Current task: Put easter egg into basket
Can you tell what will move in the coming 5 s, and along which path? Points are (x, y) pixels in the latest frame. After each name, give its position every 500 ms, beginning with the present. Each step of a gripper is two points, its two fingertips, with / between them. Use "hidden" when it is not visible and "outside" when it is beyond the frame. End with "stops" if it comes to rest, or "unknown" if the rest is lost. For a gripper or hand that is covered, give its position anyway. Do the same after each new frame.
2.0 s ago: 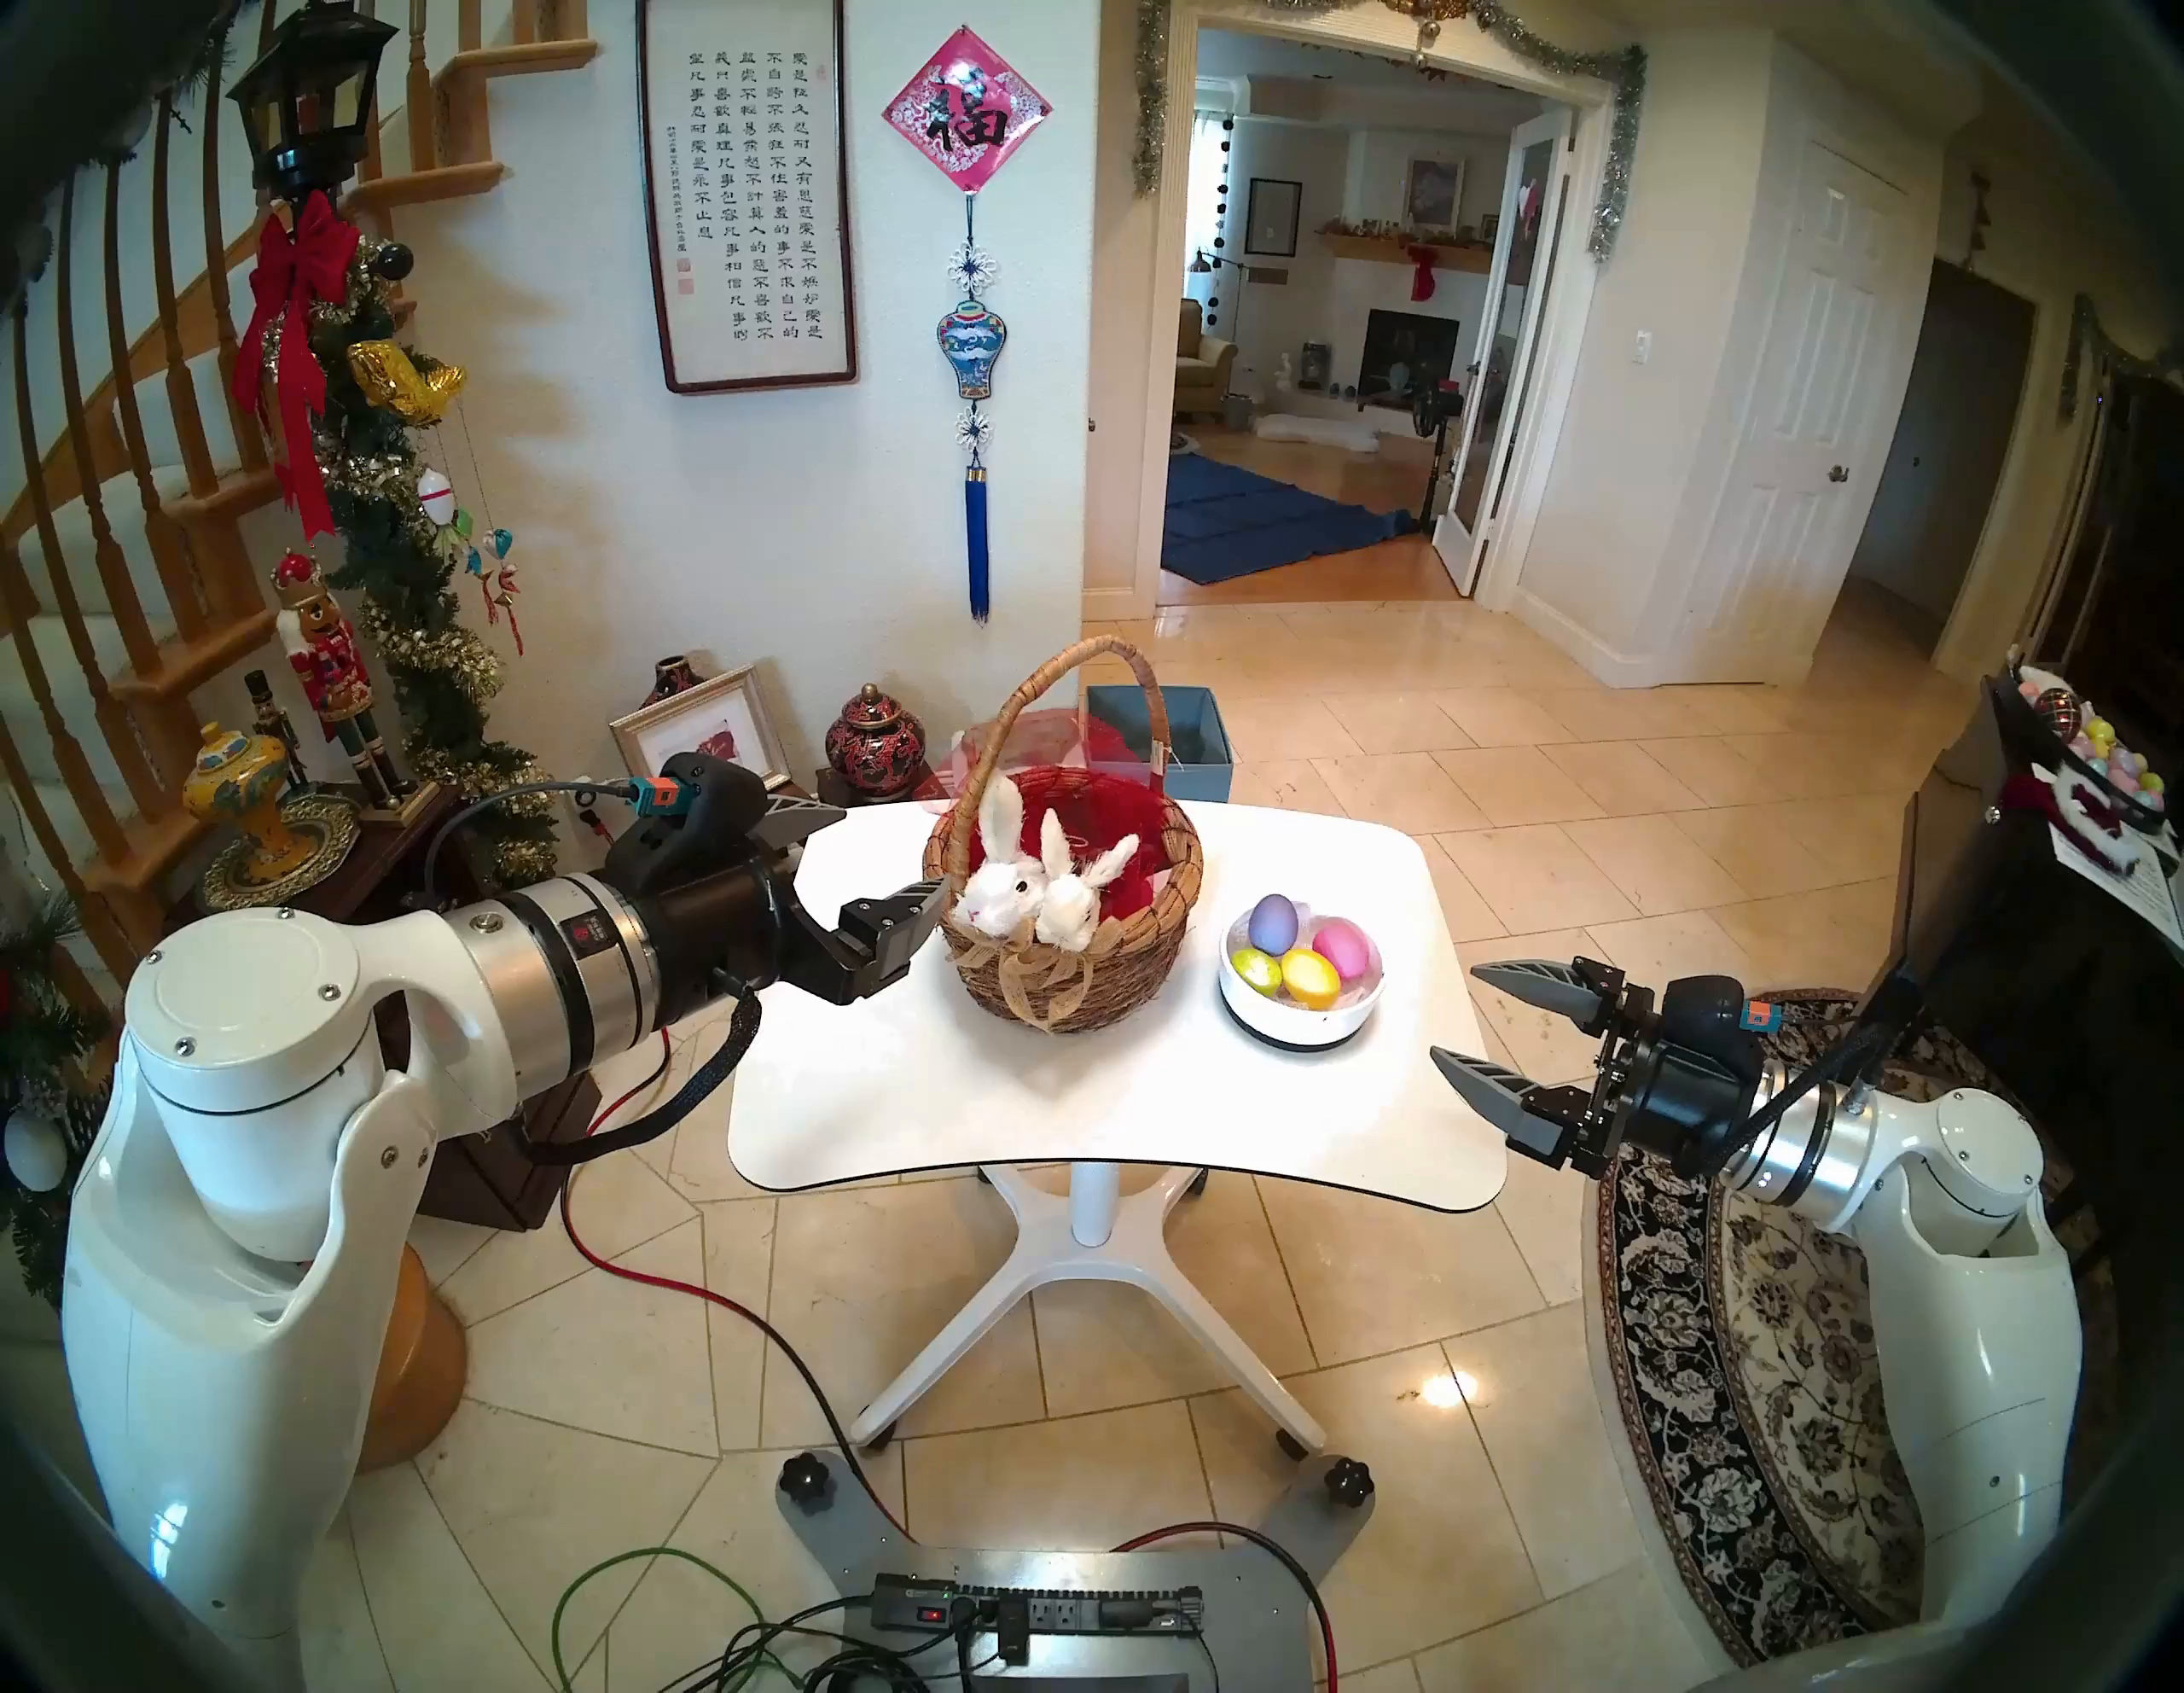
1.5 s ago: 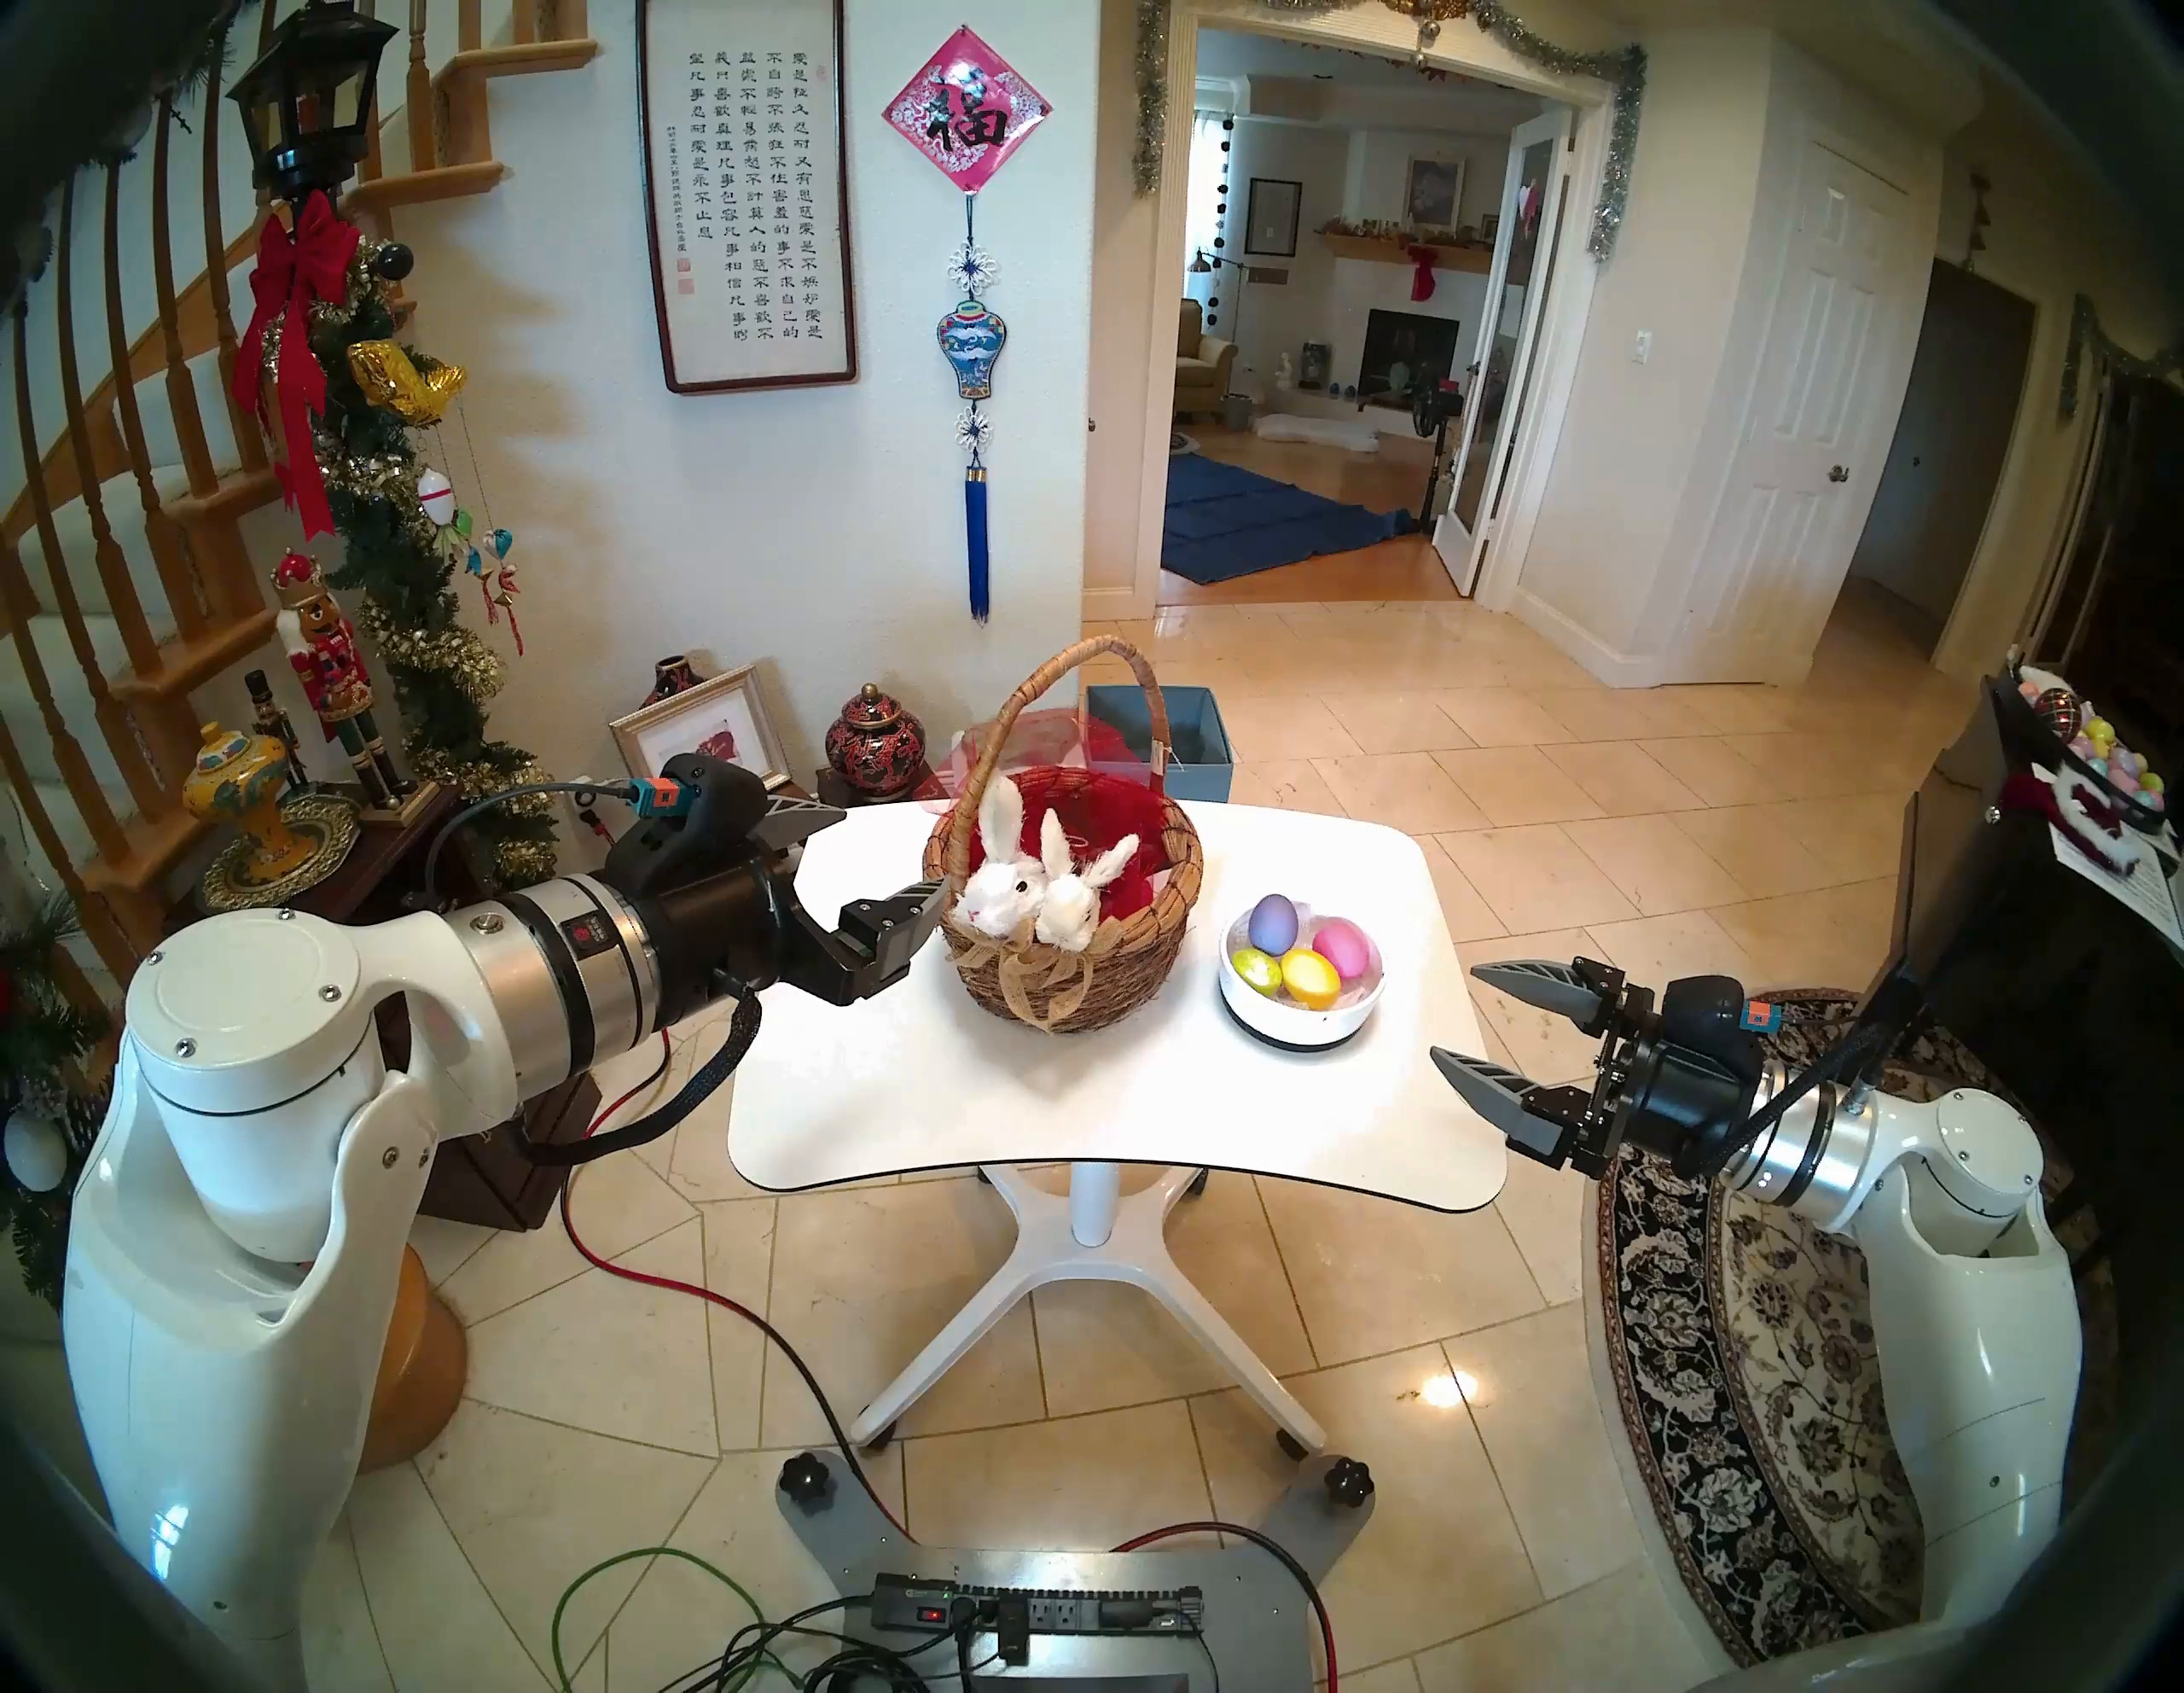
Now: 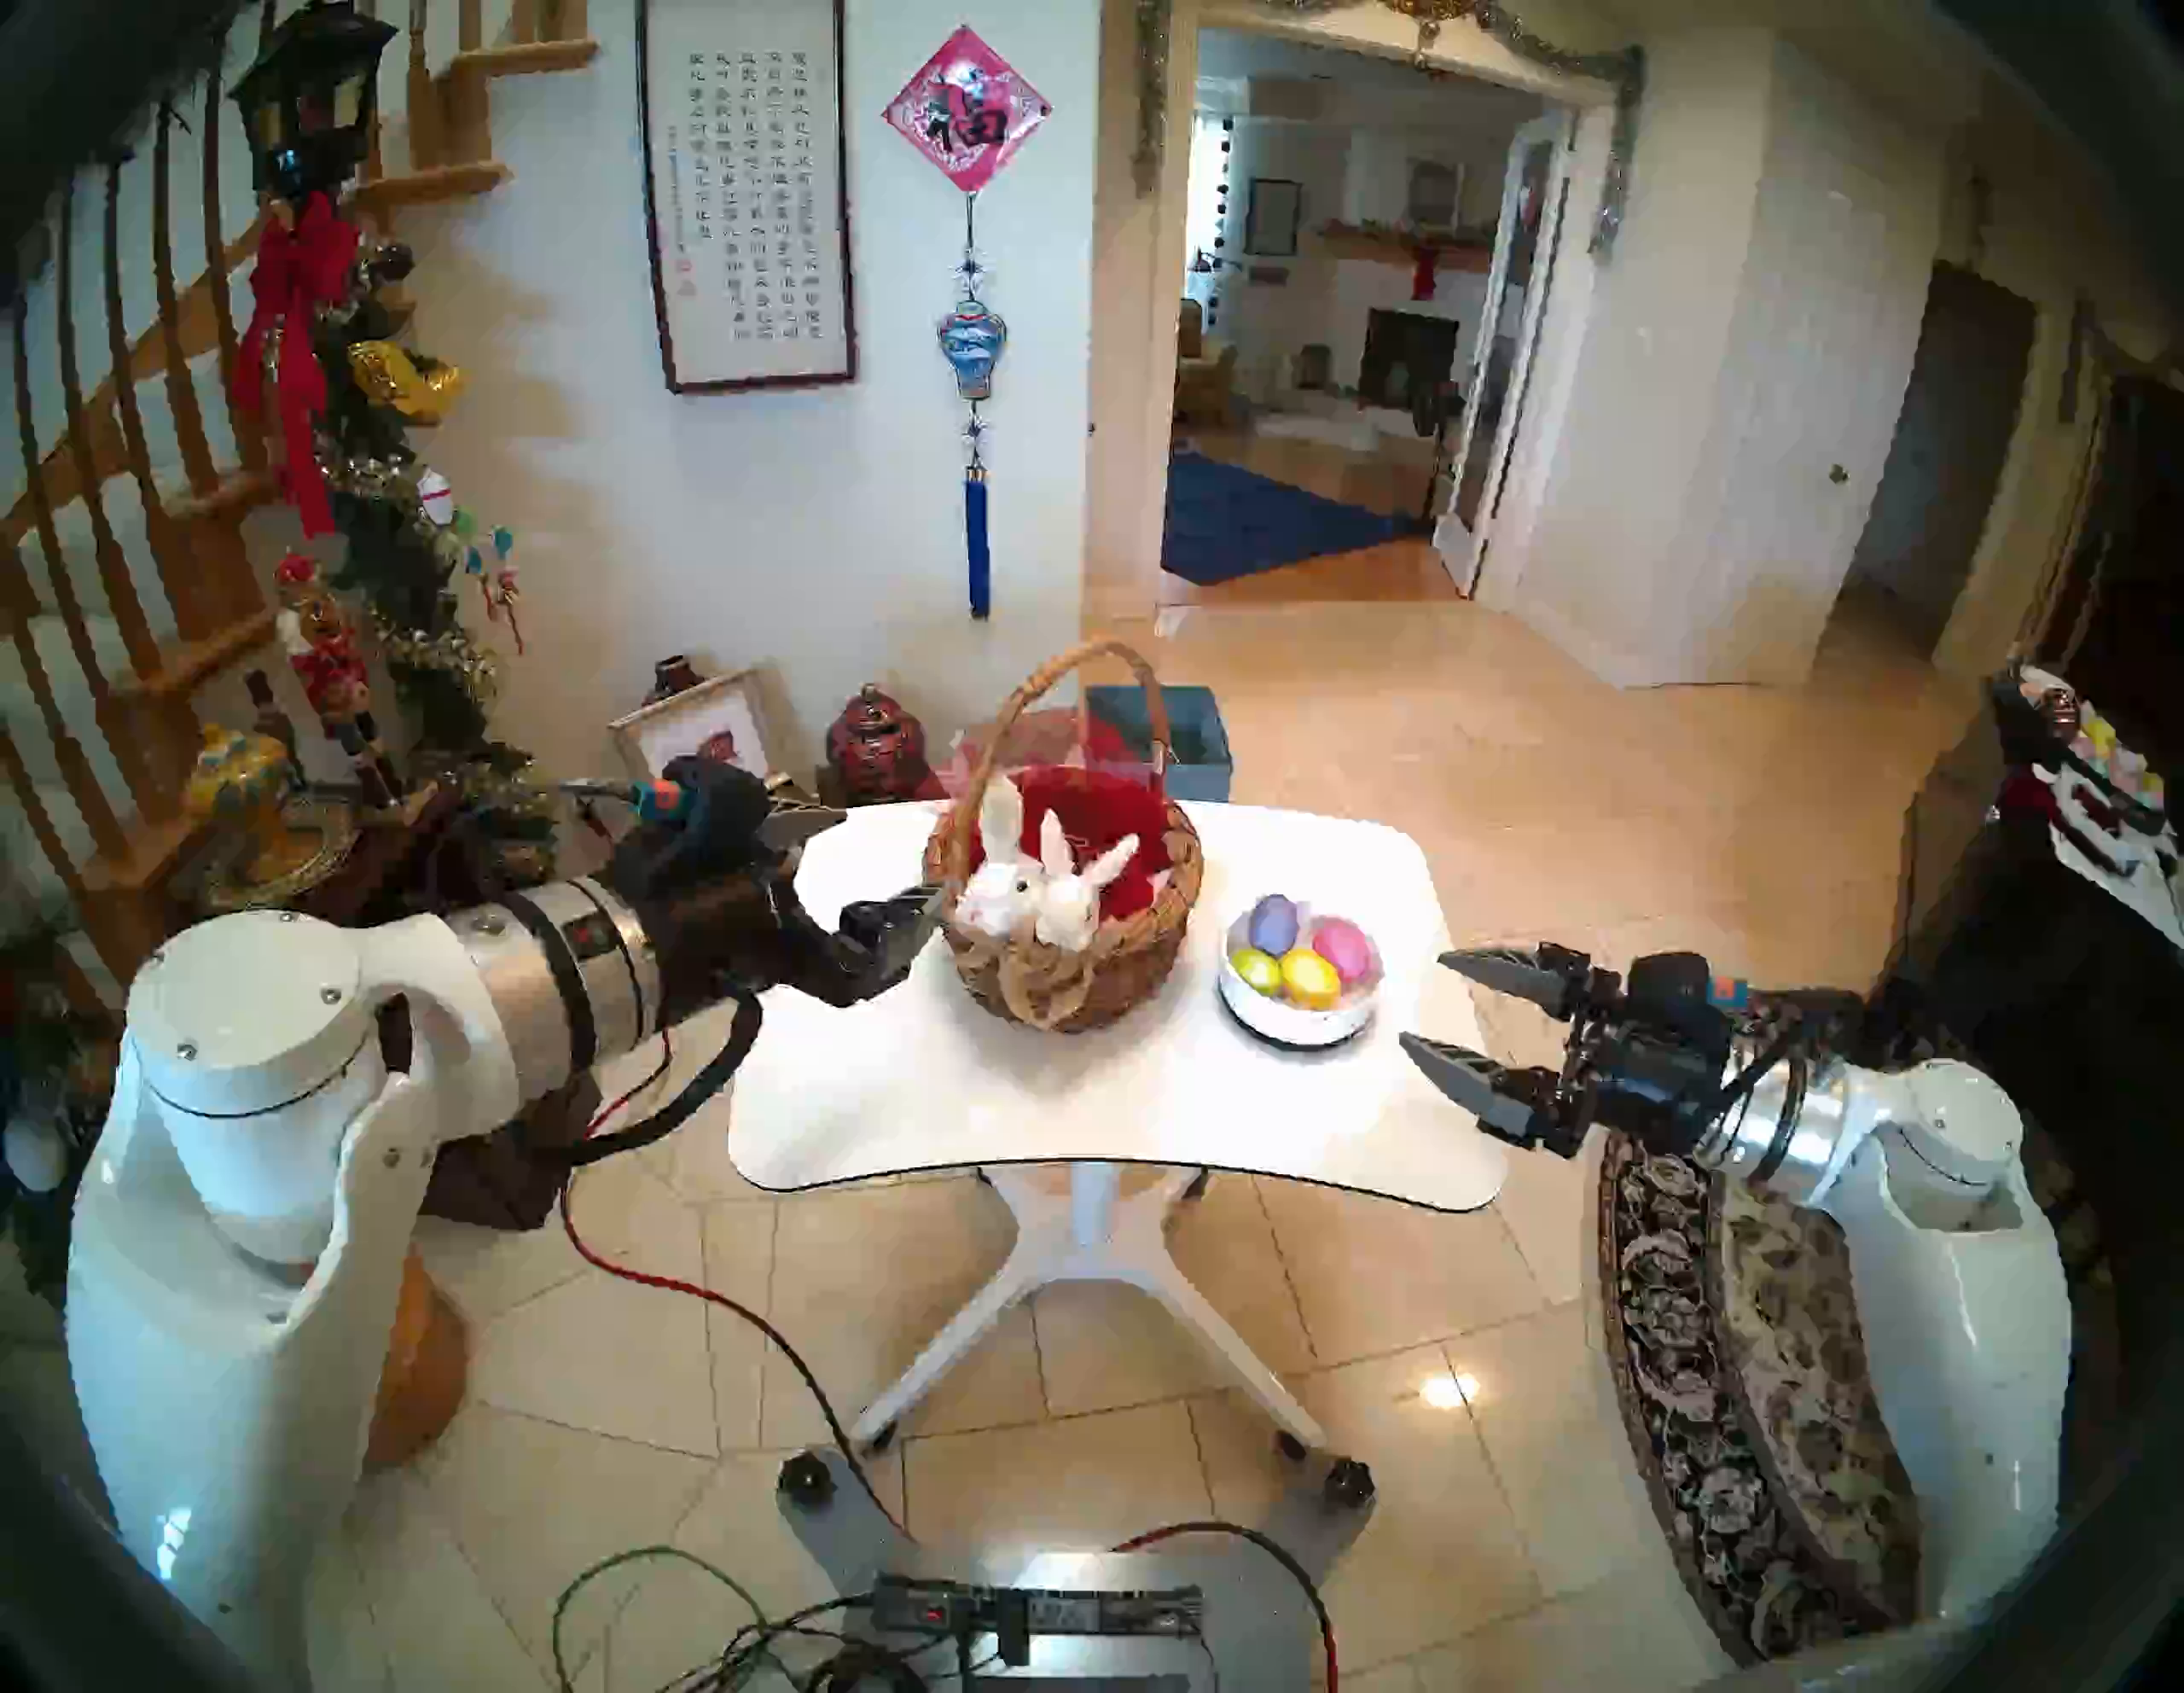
robot's right gripper: (1499, 982)/(1470, 1060) (1478, 946)/(1445, 1015) (1454, 924)/(1422, 987) (1423, 902)/(1389, 959) (1398, 888)/(1366, 941) (1376, 893)/(1341, 941) (1362, 874)/(1320, 915) (1369, 873)/(1322, 910) (1359, 894)/(1313, 932) (1350, 903)/(1304, 942) (1342, 899)/(1295, 938)

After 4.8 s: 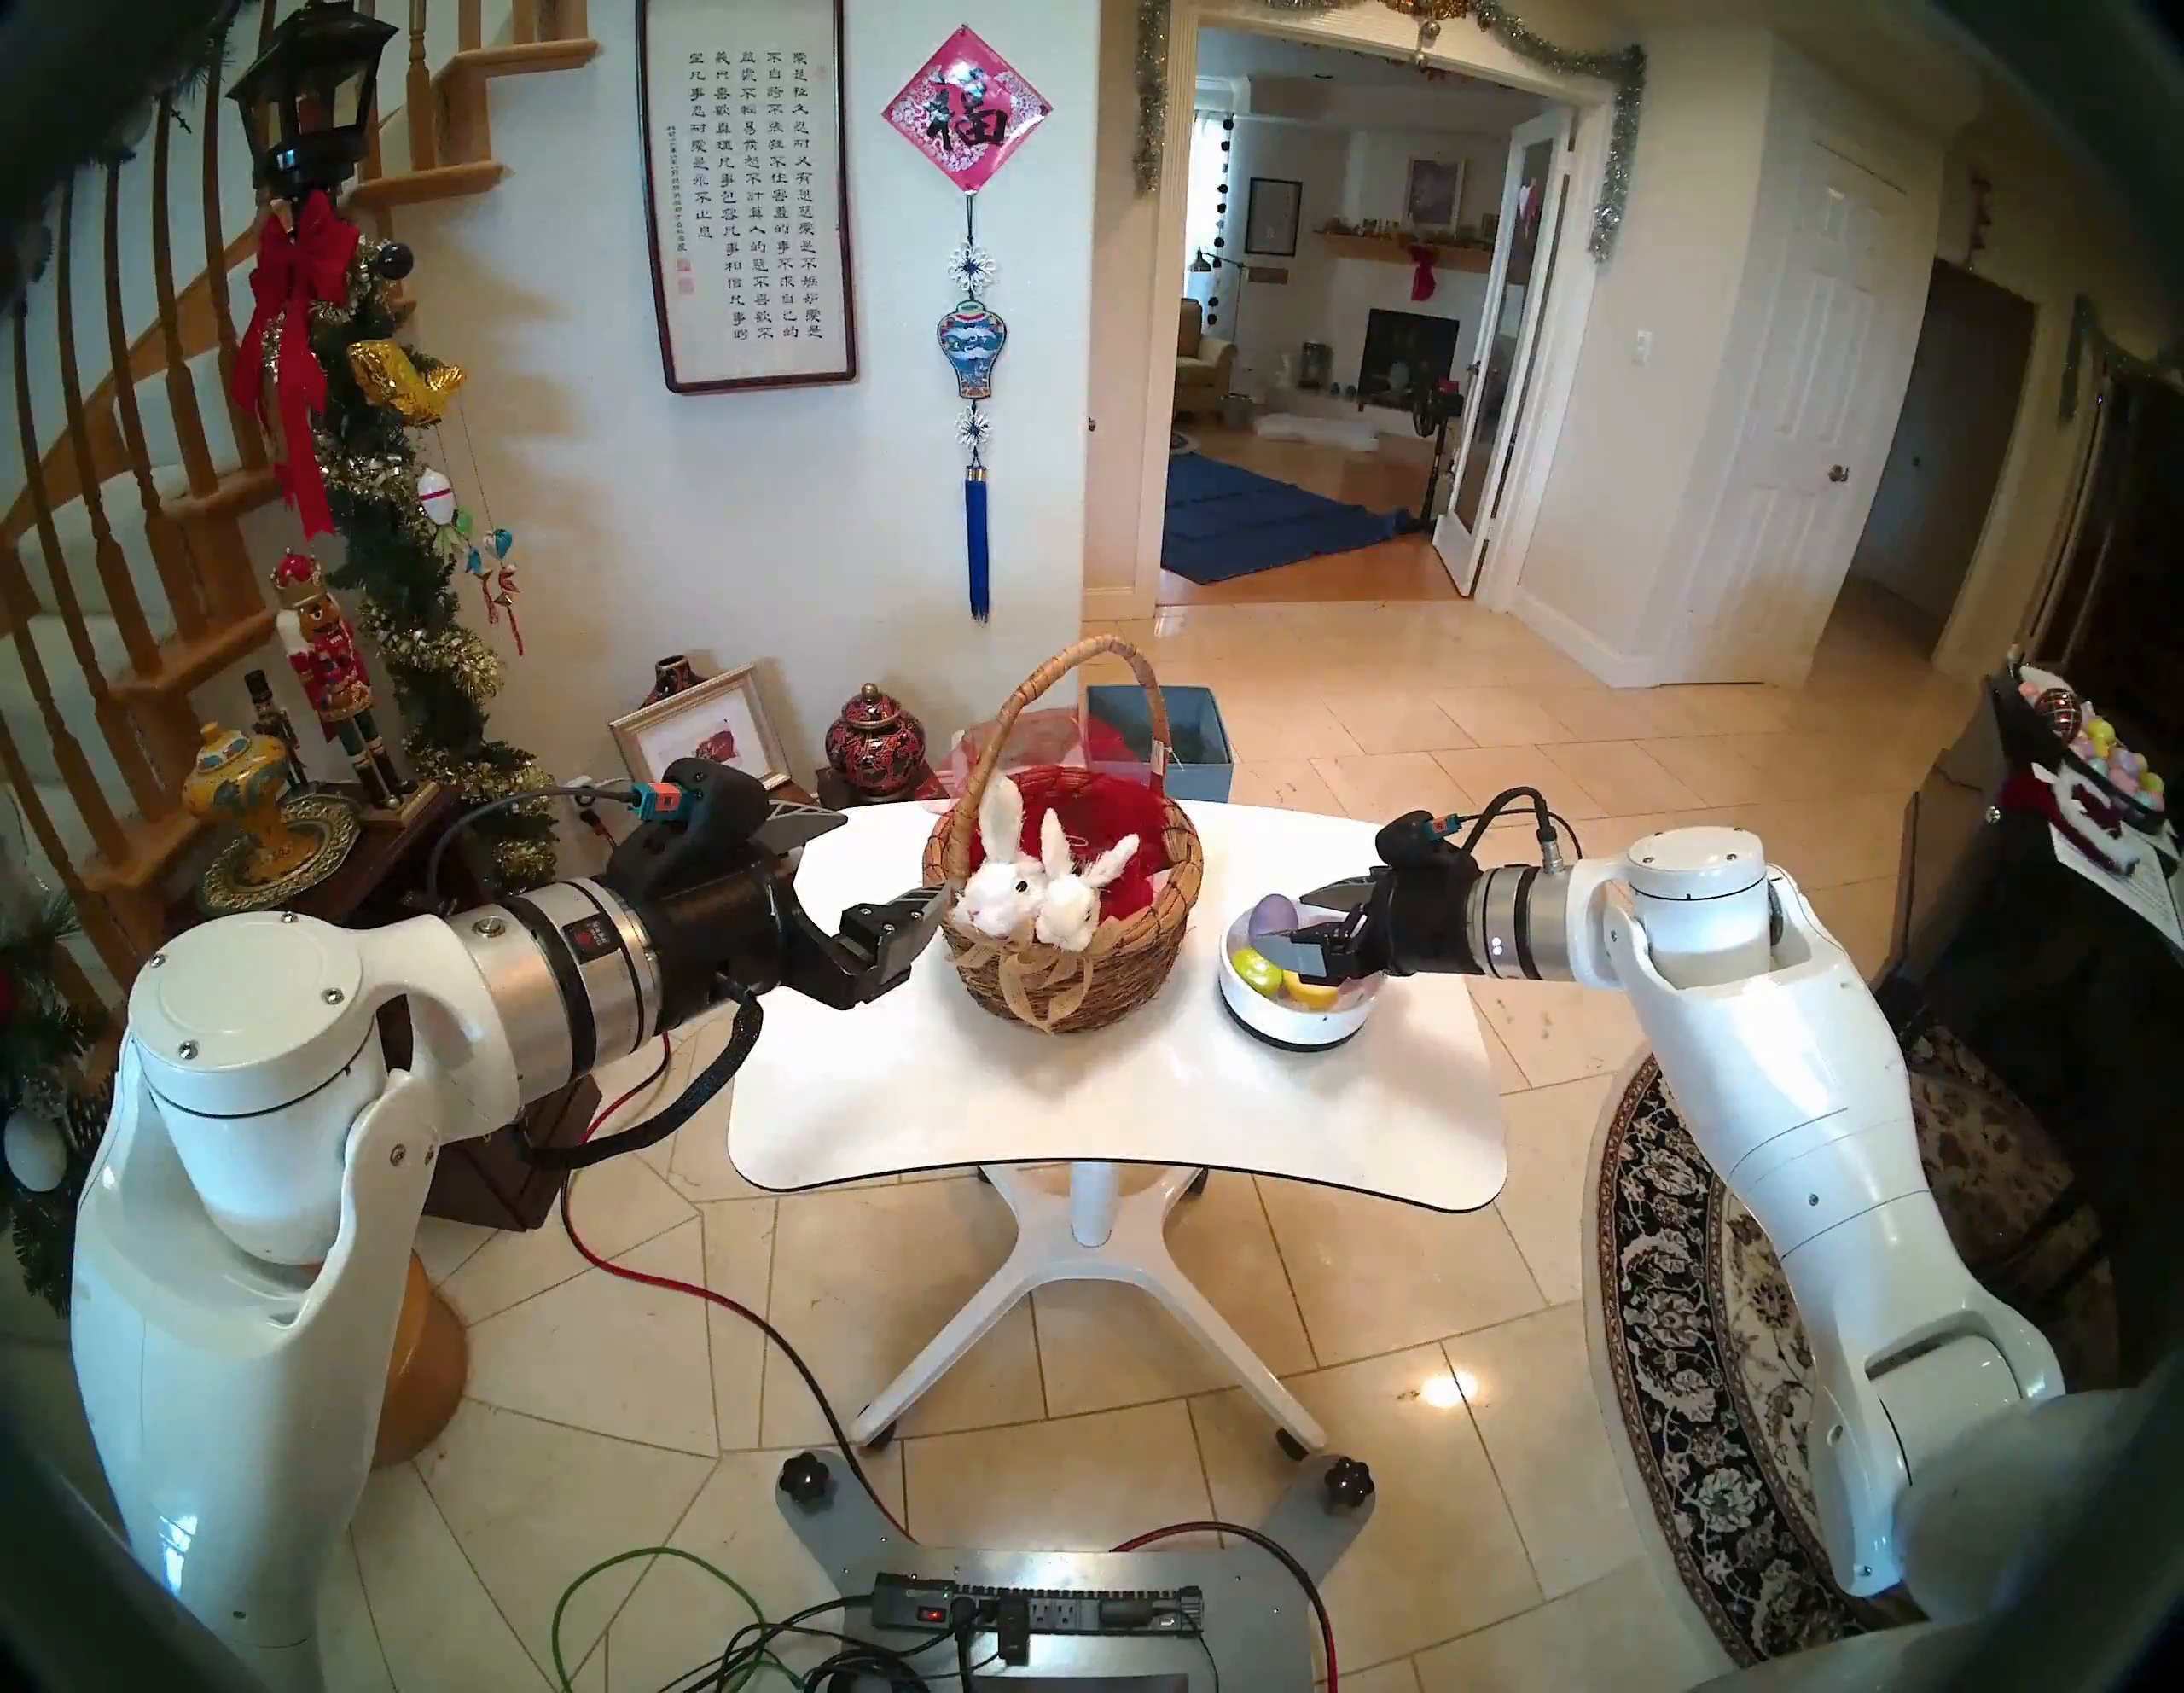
purple egg: (1273, 925) (1273, 925) (1273, 925) (1273, 925) (1273, 925) (1273, 921) (1273, 903) (1273, 877) (1250, 847) (1225, 820) (1191, 804)
robot's right gripper: (1342, 902)/(1296, 941) (1343, 898)/(1295, 939) (1343, 900)/(1294, 943) (1336, 902)/(1288, 944) (1338, 905)/(1288, 948) (1335, 909)/(1297, 942) (1329, 910)/(1311, 926) (1330, 878)/(1316, 893) (1322, 832)/(1309, 848) (1279, 812)/(1267, 828) (1244, 795)/(1235, 811)

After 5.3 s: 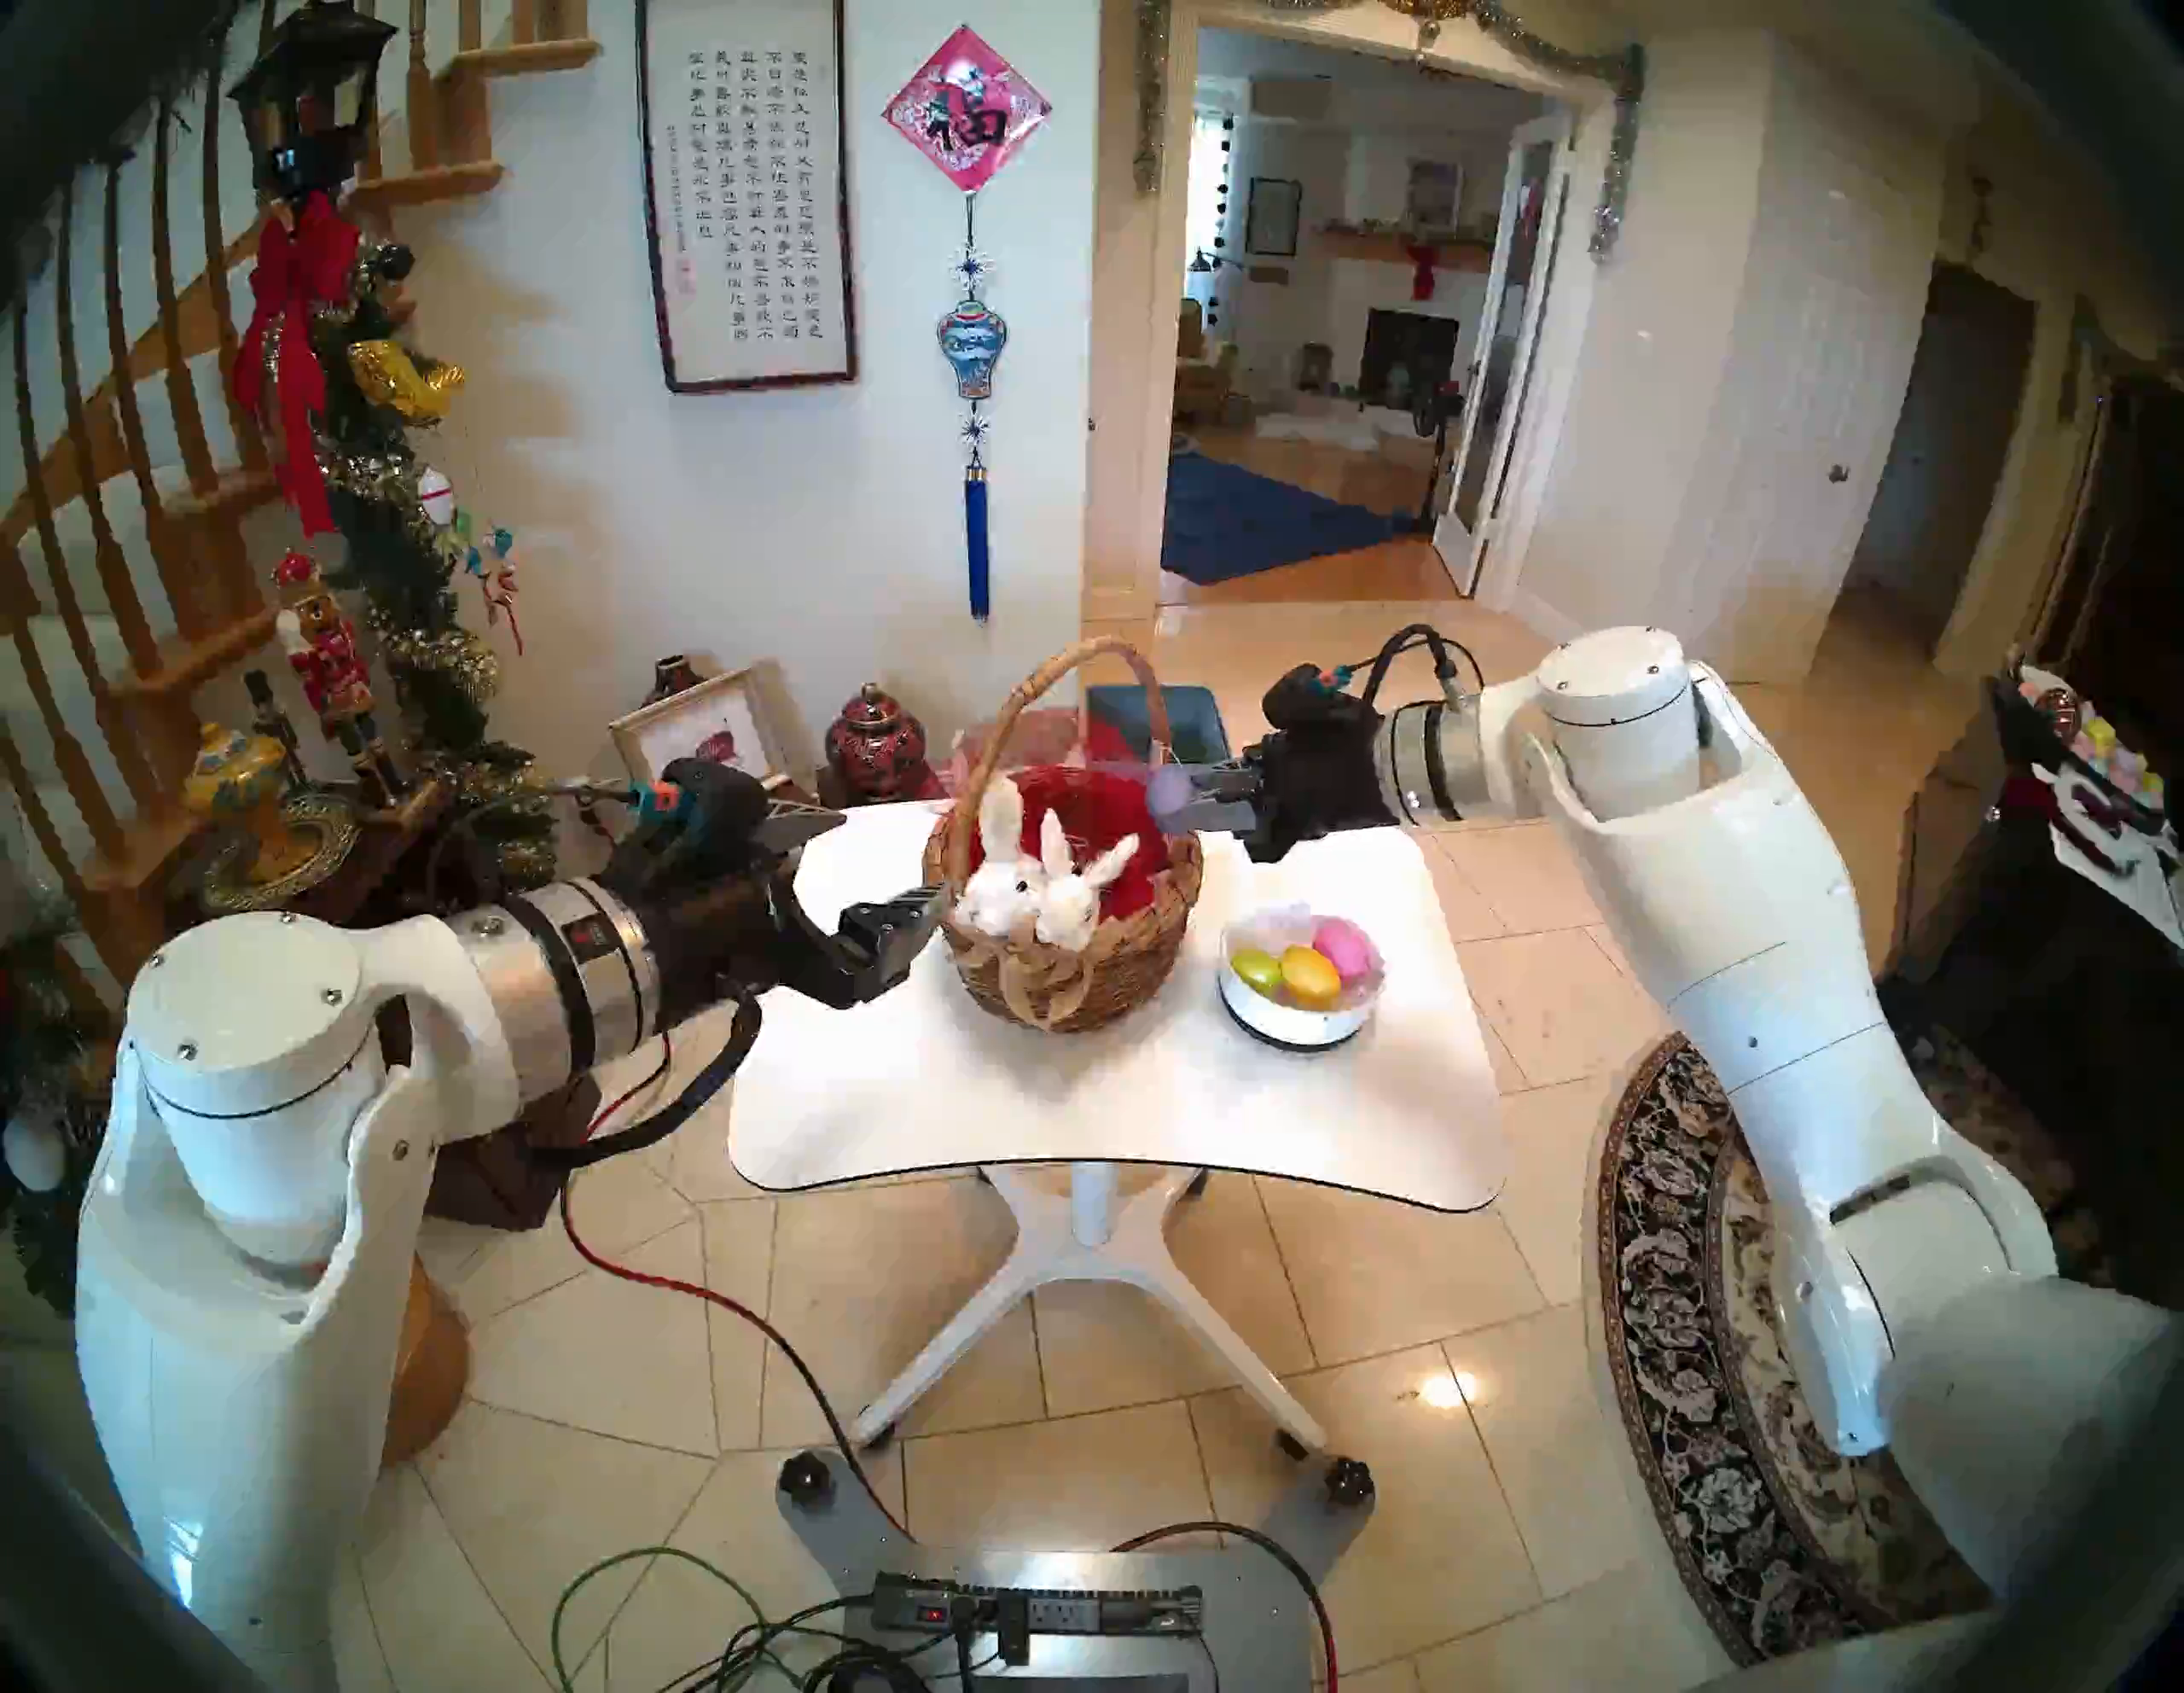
purple egg: (1170, 795) (1135, 792) (1106, 793) (1101, 824) (1109, 867) stops
robot's right gripper: (1224, 786)/(1215, 802) (1187, 779)/(1180, 792) (1159, 784)/(1152, 798) (1148, 769)/(1132, 801) (1149, 749)/(1128, 791) (1187, 736)/(1165, 778) (1281, 760)/(1258, 802) (1344, 806)/(1317, 847) (1351, 826)/(1310, 881) (1345, 850)/(1302, 898) (1369, 872)/(1319, 911)

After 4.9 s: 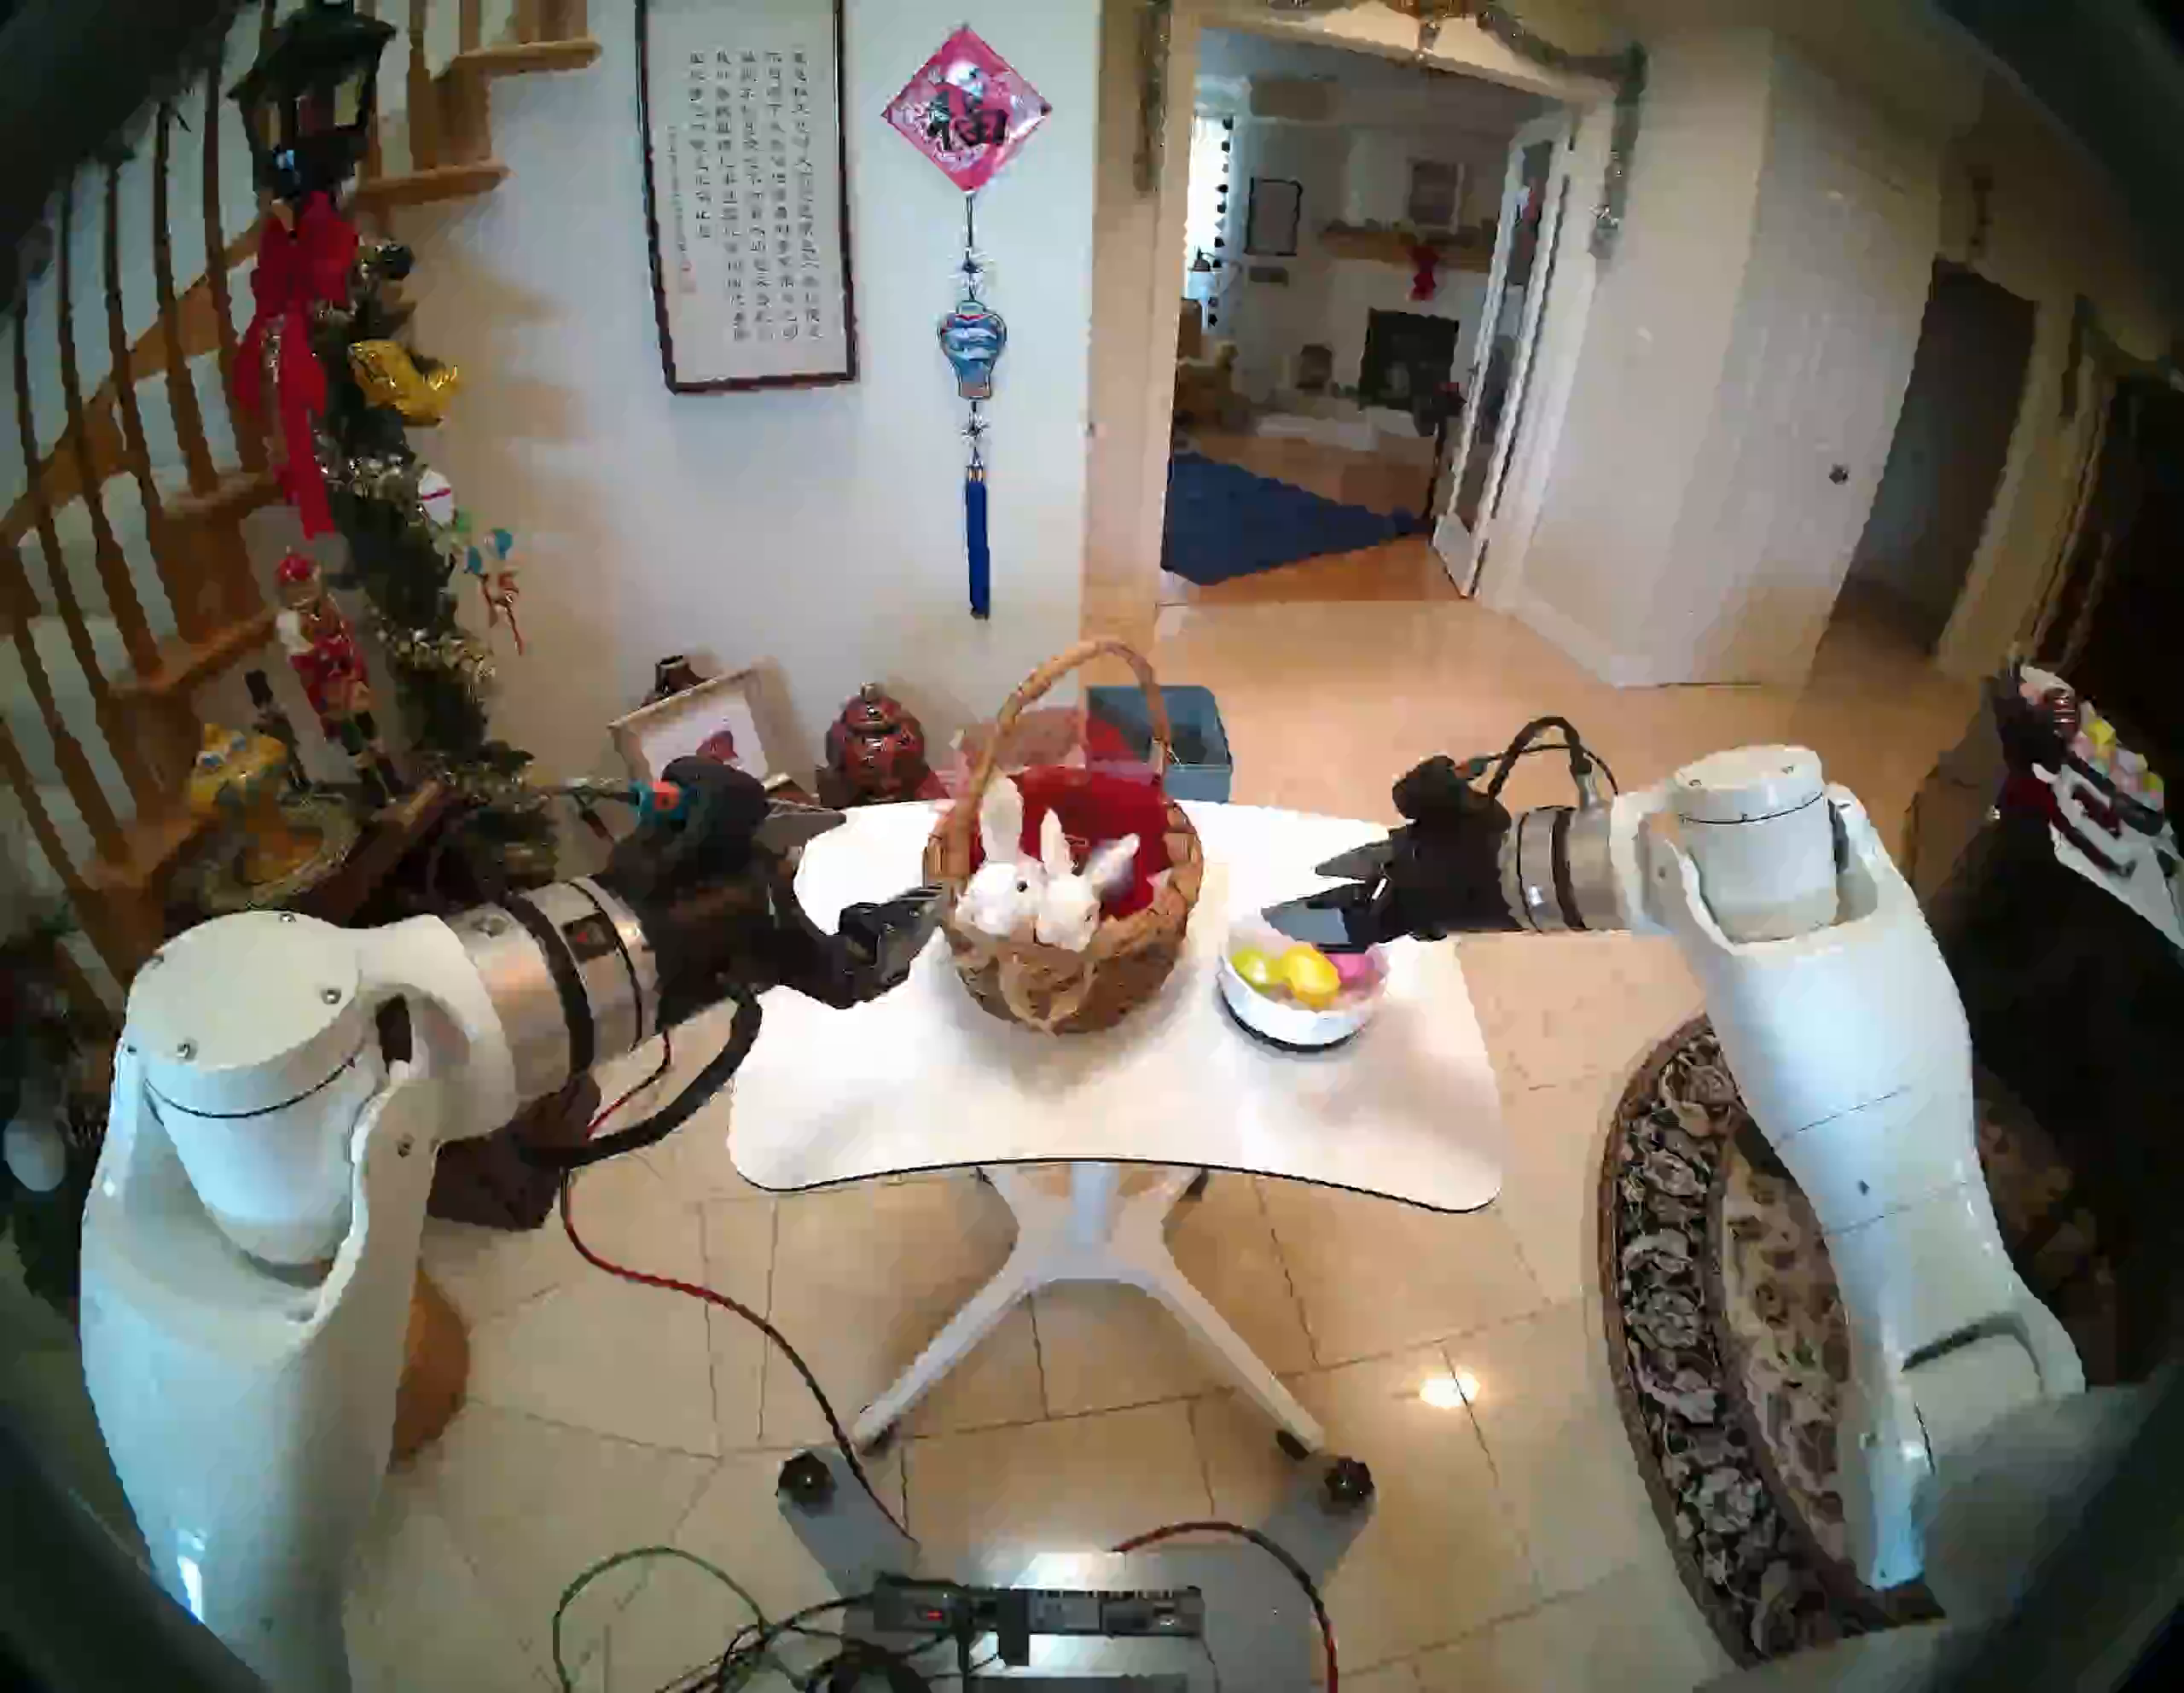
robot's right gripper: (1363, 870)/(1315, 910) (1378, 882)/(1327, 918) (1375, 905)/(1325, 941) (1374, 924)/(1323, 962) (1382, 923)/(1331, 962) (1370, 935)/(1320, 974) (1364, 942)/(1318, 980) (1367, 941)/(1324, 978) (1363, 940)/(1319, 979) (1356, 952)/(1320, 987) (1351, 952)/(1331, 973)

